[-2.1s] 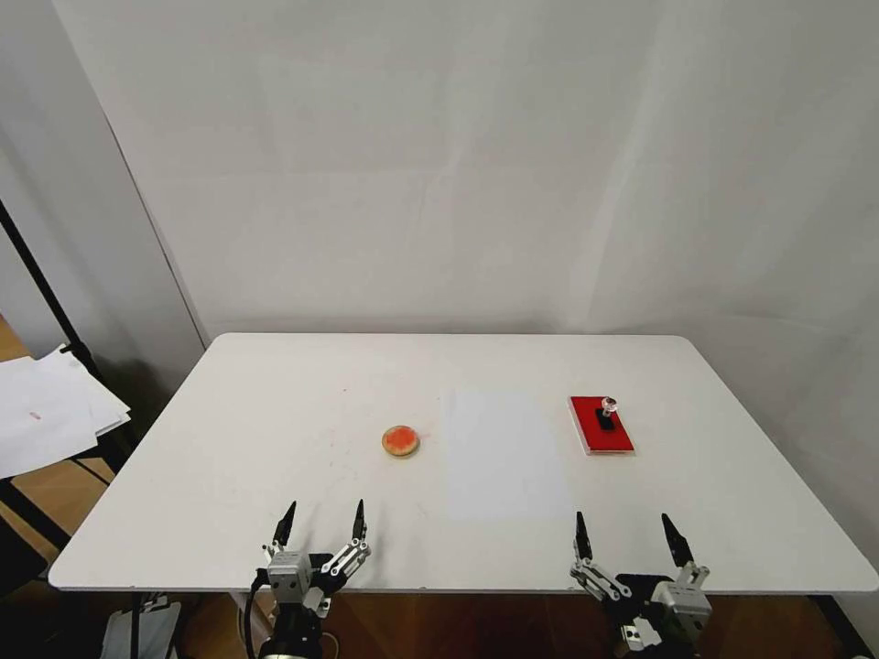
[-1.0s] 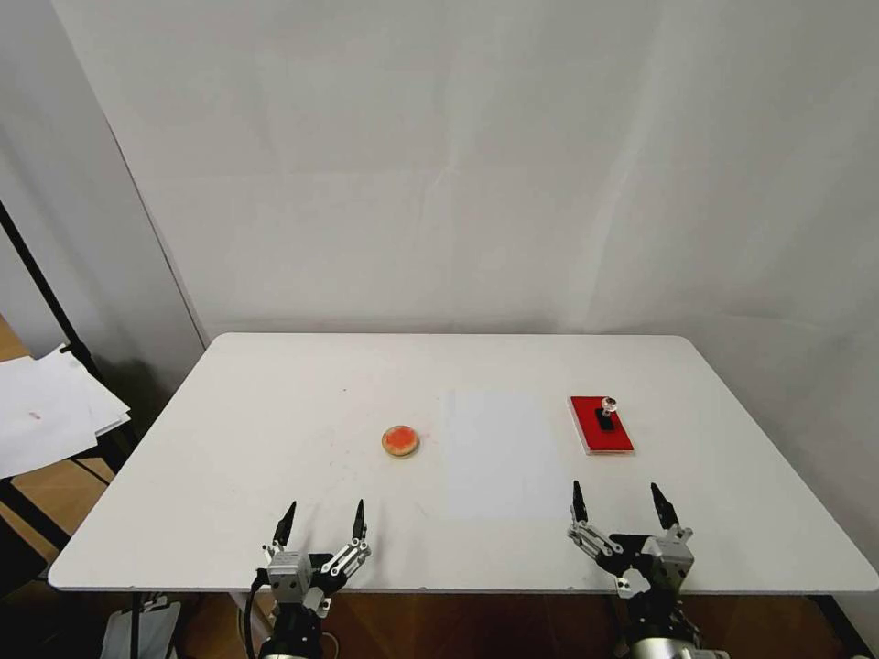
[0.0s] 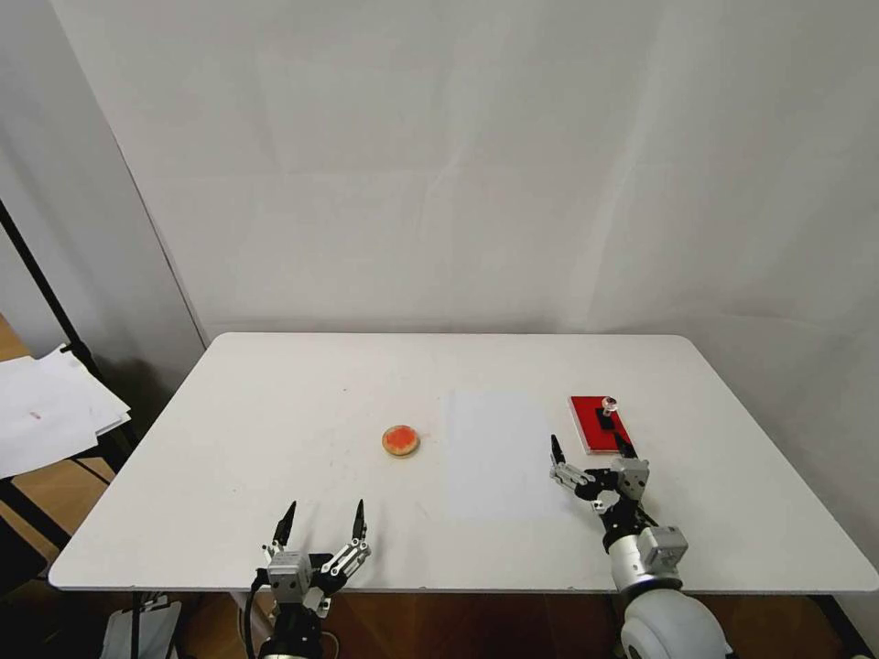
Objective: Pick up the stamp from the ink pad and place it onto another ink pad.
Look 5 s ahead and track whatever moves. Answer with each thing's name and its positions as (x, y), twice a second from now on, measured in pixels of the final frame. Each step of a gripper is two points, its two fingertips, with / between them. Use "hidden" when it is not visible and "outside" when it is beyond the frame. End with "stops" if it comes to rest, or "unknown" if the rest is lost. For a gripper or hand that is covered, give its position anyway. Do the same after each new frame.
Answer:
black stamp with silver knob: (606, 413) (606, 413) (606, 413) (604, 410) (600, 406) (544, 418) (500, 442) (490, 438) (480, 417) (435, 417) (394, 420)
robot's right gripper: (616, 430)/(556, 432) (628, 410)/(571, 409) (633, 402)/(578, 399) (617, 403)/(587, 402) (604, 398)/(599, 397) (535, 403)/(530, 404) (498, 436)/(493, 437) (492, 456)/(487, 457) (490, 404)/(485, 405) (424, 402)/(419, 403) (387, 408)/(383, 409)

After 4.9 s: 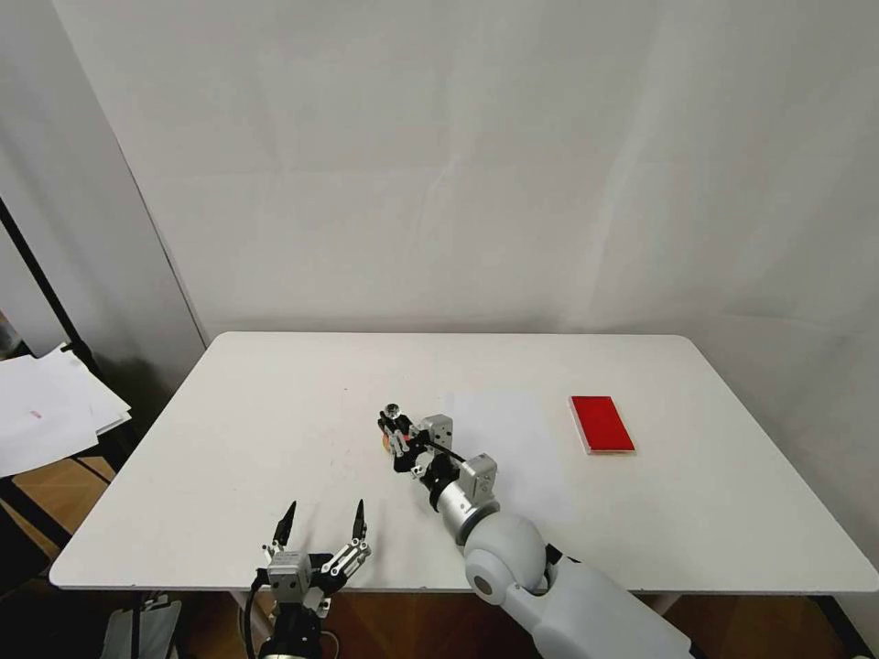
robot's right gripper: (390, 409)/(385, 410) (392, 406)/(387, 407) (399, 409)/(394, 410) (398, 415)/(394, 416) (406, 416)/(382, 422) (419, 412)/(369, 425) (487, 393)/(433, 404) (627, 434)/(562, 440) (649, 517)/(576, 514) (646, 522)/(571, 517) (640, 513)/(568, 509)

